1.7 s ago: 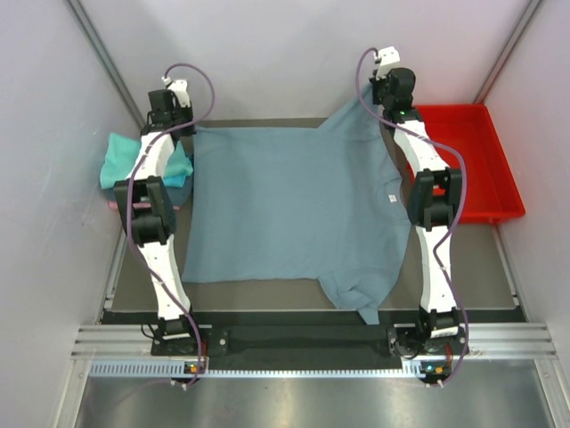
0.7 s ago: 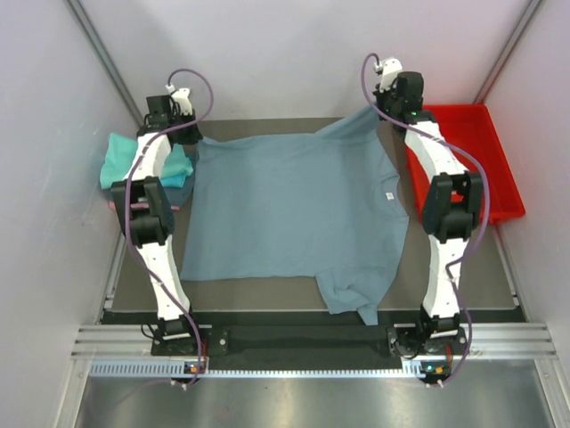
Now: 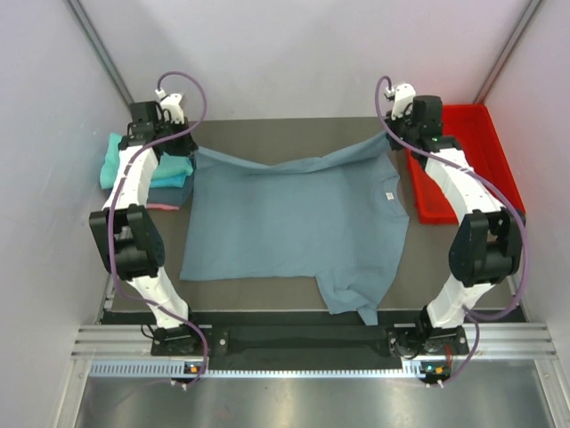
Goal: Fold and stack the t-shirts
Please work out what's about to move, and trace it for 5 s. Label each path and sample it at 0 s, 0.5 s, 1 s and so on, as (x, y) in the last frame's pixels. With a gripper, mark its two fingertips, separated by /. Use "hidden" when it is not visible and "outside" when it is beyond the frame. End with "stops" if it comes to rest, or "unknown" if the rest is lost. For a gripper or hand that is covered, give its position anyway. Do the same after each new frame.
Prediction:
robot's left gripper: (197, 147)/(197, 147) (190, 158)/(190, 158) (192, 172)/(192, 172) (196, 189)/(196, 189) (191, 188)/(196, 187) (211, 185)/(216, 184) (210, 197)/(215, 196) (210, 206)/(215, 205) (210, 207)/(214, 206) (212, 203)/(217, 202) (213, 203)/(217, 202)
robot's right gripper: (389, 135)/(389, 135) (395, 144)/(396, 143) (392, 167)/(393, 166) (391, 185)/(391, 185) (386, 185)/(399, 180) (364, 184)/(373, 182) (355, 183)/(362, 182) (351, 190)/(359, 189) (349, 189)/(349, 189) (344, 195)/(344, 195) (331, 217)/(337, 215)

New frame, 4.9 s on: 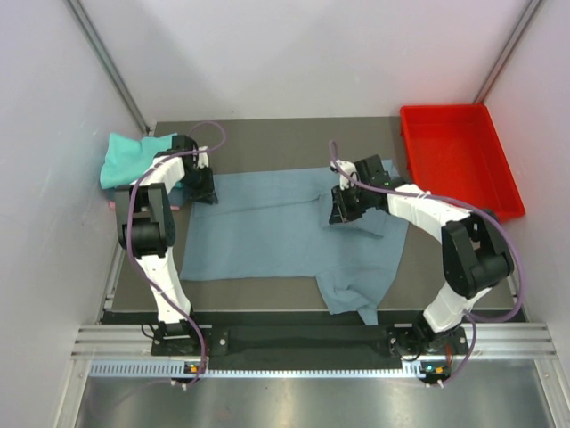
grey-blue t-shirt: (299, 227) (299, 227) (299, 227) (299, 227) (299, 227) (299, 225) (298, 222) (297, 221) (297, 220) (297, 210) (297, 203)
robot's left gripper: (213, 203)/(217, 202) (208, 196)/(213, 195) (194, 181)/(204, 180) (199, 185)/(204, 185) (204, 184)/(204, 184) (205, 178)/(205, 178) (205, 171)/(205, 171) (205, 170)/(205, 170) (205, 170)/(205, 170) (205, 161)/(205, 161) (200, 148)/(216, 149)
robot's right gripper: (331, 221)/(334, 220) (351, 191)/(360, 189) (367, 167)/(378, 165) (369, 172)/(381, 170) (376, 170)/(387, 168) (382, 172)/(392, 170) (389, 169)/(390, 169) (384, 167)/(397, 165) (388, 169)/(389, 169) (387, 152)/(387, 152) (378, 144)/(400, 140)

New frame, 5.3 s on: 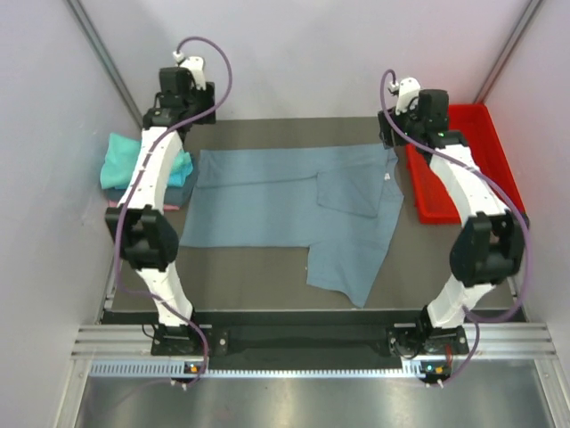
robot's left gripper: (197, 113)/(214, 114) (193, 172)/(210, 173) (186, 176)/(203, 177) (181, 172)/(198, 172) (170, 173)/(187, 172) (165, 172)/(182, 169) (164, 173)/(181, 170) (155, 192)/(174, 185) (167, 225)/(179, 218) (173, 232)/(184, 225) (174, 246)/(186, 237)
robot's right gripper: (380, 137)/(401, 128) (361, 255)/(365, 238) (364, 302)/(362, 287) (362, 304)/(358, 291) (361, 307)/(357, 293) (364, 311)/(359, 298) (360, 299)/(359, 297) (362, 288)/(362, 287) (361, 284)/(361, 283) (360, 279)/(360, 278) (360, 278)/(360, 277)

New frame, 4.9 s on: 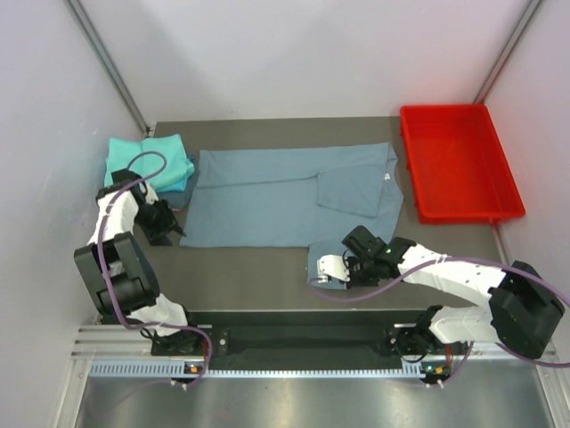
grey-blue t-shirt: (297, 203) (297, 203) (297, 203) (297, 203) (298, 201) (299, 198) (300, 195) (299, 189) (298, 183) stops
robot's left gripper: (173, 244)/(185, 235) (176, 252)/(188, 244) (179, 250)/(189, 243) (186, 244)/(186, 244) (190, 237)/(190, 237) (193, 233)/(193, 233) (193, 207)/(193, 207) (196, 190)/(196, 190) (194, 175)/(194, 175) (194, 169)/(194, 169) (197, 168)/(197, 167)
robot's right gripper: (360, 278)/(360, 277) (360, 277)/(360, 277) (361, 276)/(361, 275) (361, 275)/(361, 274) (378, 248)/(378, 248) (389, 235)/(390, 234) (394, 219)/(394, 218) (393, 184)/(394, 183) (387, 153)/(387, 153) (377, 139)/(378, 139) (374, 139)/(374, 138)

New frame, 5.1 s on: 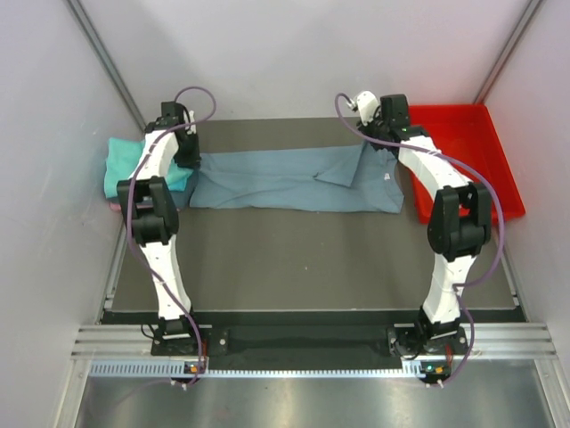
robot's left gripper: (194, 168)/(199, 167) (199, 166)/(208, 164) (209, 202)/(216, 200) (204, 205)/(212, 204) (202, 207)/(209, 206) (201, 208)/(208, 206) (201, 208)/(208, 207) (198, 211)/(207, 210) (190, 194)/(204, 192) (194, 199)/(207, 197) (190, 201)/(203, 200)
robot's right gripper: (372, 140)/(377, 136) (369, 139)/(383, 129) (348, 170)/(360, 160) (344, 184)/(355, 175) (345, 193)/(356, 183) (348, 184)/(350, 182) (345, 165)/(345, 164) (332, 159)/(343, 149) (373, 178)/(390, 176) (371, 210)/(387, 210) (371, 208)/(387, 208)

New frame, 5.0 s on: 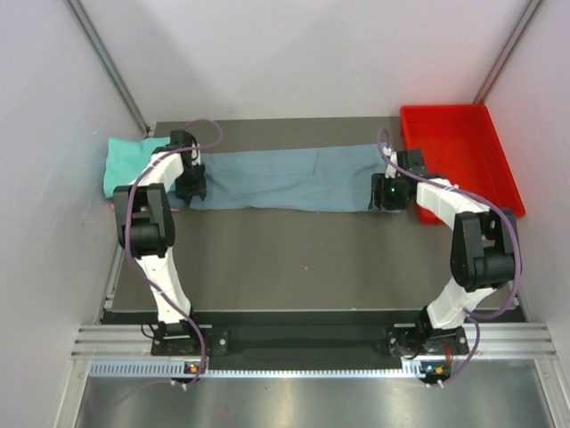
grey-blue t-shirt: (297, 179) (297, 179) (298, 180) (299, 180) (301, 181) (303, 182) (304, 184) (305, 186) stops
robot's left gripper: (191, 201)/(203, 200) (199, 207)/(203, 207) (202, 210)/(202, 210) (201, 212)/(201, 212) (199, 217)/(199, 217) (204, 228)/(204, 228) (207, 233)/(207, 233) (209, 233)/(209, 233) (211, 233)/(211, 233) (215, 234)/(215, 234) (217, 234)/(217, 234)
robot's right gripper: (371, 208)/(387, 208) (375, 210)/(391, 210) (387, 216)/(404, 216) (390, 211)/(399, 211) (393, 197)/(395, 197) (388, 171)/(389, 171) (387, 174)/(388, 174) (388, 169)/(400, 169) (376, 158)/(387, 158) (380, 152)/(382, 152) (377, 157)/(378, 157)

